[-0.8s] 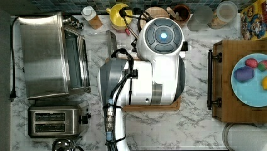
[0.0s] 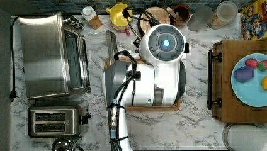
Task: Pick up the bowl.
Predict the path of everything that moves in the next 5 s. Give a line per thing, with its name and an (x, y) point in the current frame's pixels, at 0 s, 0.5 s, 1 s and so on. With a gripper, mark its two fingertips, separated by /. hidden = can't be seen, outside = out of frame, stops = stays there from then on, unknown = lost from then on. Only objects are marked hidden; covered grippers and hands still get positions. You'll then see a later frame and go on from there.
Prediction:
small black pan-like bowl: hidden hidden (157, 87) (157, 87) (157, 87) (157, 87) (157, 87) (156, 86) (156, 86) (156, 84) (151, 70)
gripper: (153, 57)/(150, 54) (163, 79)/(160, 76) (180, 90)/(174, 83) (185, 98)/(177, 90) (184, 99)/(176, 93) (188, 99)/(179, 92) (184, 101)/(176, 94) (178, 99)/(171, 94) (176, 97)/(174, 95) (175, 97)/(173, 95) (170, 82)/(167, 80)

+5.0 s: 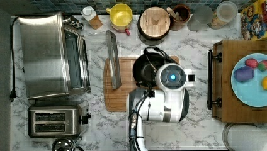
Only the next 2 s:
small black pan-like bowl: (151, 70) (137, 62) (123, 55) (126, 56) (128, 56)
gripper: (170, 82)/(167, 80) (157, 65)/(153, 64) (150, 63)/(146, 62) (152, 63)/(148, 62) (154, 64)/(150, 63)

